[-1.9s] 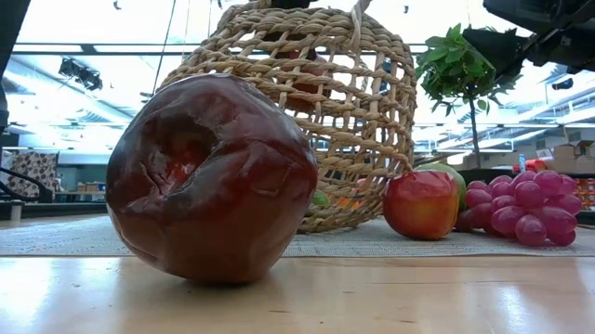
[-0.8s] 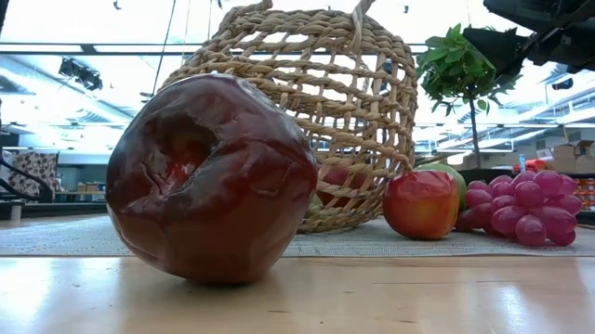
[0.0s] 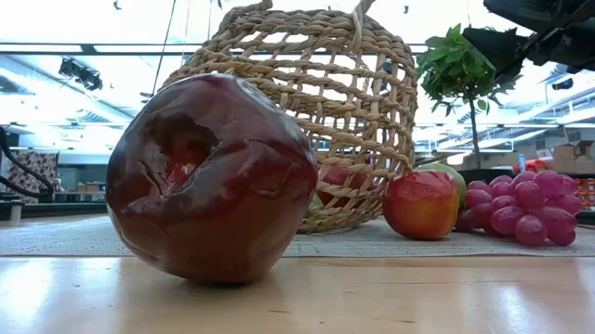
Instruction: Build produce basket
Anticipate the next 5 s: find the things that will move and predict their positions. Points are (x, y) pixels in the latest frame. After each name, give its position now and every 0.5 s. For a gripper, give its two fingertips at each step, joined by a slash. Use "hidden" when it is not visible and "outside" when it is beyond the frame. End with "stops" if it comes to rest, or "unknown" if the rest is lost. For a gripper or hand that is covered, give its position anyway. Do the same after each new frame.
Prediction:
dark red apple: (211, 179) (211, 179) (176, 178) (140, 176) (107, 175) (90, 175) (90, 175) hidden hidden hidden hidden
robot's left gripper: outside (154, 38)/outside (150, 53)/outside (166, 155)/(282, 117) (125, 203)/(239, 179) (125, 203)/(222, 181) (134, 201)/(221, 181) (211, 123)/(310, 56) outside outside outside

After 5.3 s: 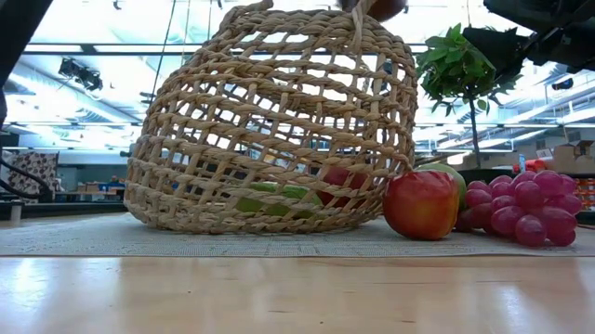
dark red apple: (374, 0) (335, 27) (330, 42) (323, 45) (303, 46) (297, 65) (308, 75) (315, 90) (310, 119) (300, 146) (295, 166)
robot's left gripper: (366, 3)/outside (337, 36)/(346, 39) (336, 58)/(332, 54) (339, 54)/(328, 30) (315, 70)/(308, 47) (309, 82)/(312, 61) (326, 78)/(311, 61) (330, 100)/(312, 86) (327, 126)/(310, 114) (310, 155)/(294, 145) (312, 155)/(305, 148)

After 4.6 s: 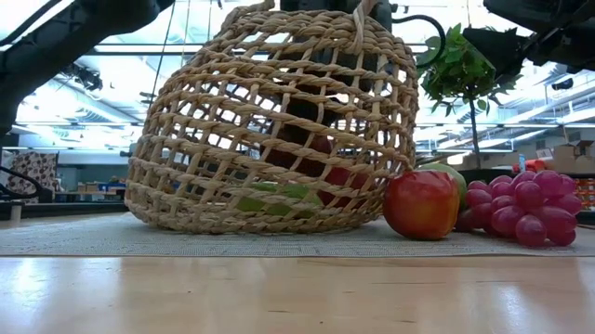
dark red apple: (297, 151) (294, 170) (295, 182) (296, 186) stops
robot's left gripper: (312, 155)/(299, 146) (308, 153)/(299, 149) (310, 72)/(304, 58) outside outside (195, 4)/outside (179, 34)/(172, 0) (169, 66)/(161, 34) (167, 90)/(155, 59) (165, 112)/(154, 81) (167, 107)/(153, 86)
robot's right gripper: (483, 4)/(463, 32) (483, 4)/(463, 32) (483, 4)/(463, 32) (483, 4)/(463, 32) (483, 4)/(463, 32) (483, 4)/(463, 32) (483, 4)/(463, 32) (483, 4)/(463, 32) (483, 4)/(463, 32) outside/(465, 26) (473, 24)/(455, 57)

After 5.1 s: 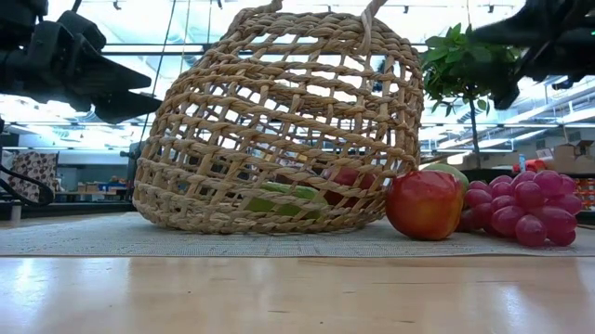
green pear: (438, 191) (438, 191) (438, 191) (438, 191) (438, 189) (439, 187) (441, 156) (448, 81) hidden hidden hidden
robot's right gripper: (462, 42)/(450, 72) (450, 89)/(442, 115) (461, 144)/(453, 151) (448, 164)/(439, 168) (432, 181)/(425, 185) (430, 182)/(425, 187) (440, 149)/(434, 159) (436, 57)/(429, 81) outside outside outside

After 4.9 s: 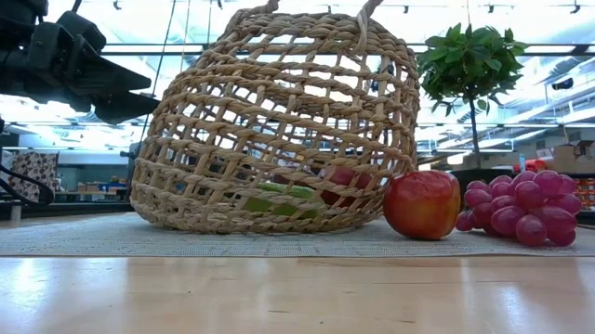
robot's right gripper: outside outside outside outside outside outside outside outside/(317, 18) outside/(312, 23) outside outside

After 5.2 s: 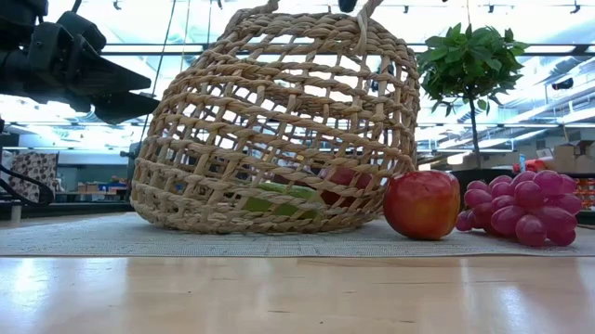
dark red apple: (293, 186) (293, 186) (293, 186) (293, 186) (262, 186) (237, 185) (236, 185) (239, 186) stops
green pear: hidden (325, 0) (320, 43) (325, 109) (319, 164) (291, 177) (290, 178) (297, 178) stops
robot's right gripper: outside outside (306, 17)/(312, 47) (316, 91)/(328, 100) (326, 98)/(338, 101) outside/(351, 10) (387, 66)/(402, 76) (402, 135)/(421, 138) (394, 170)/(414, 172) (391, 197)/(412, 196) (394, 190)/(413, 190)

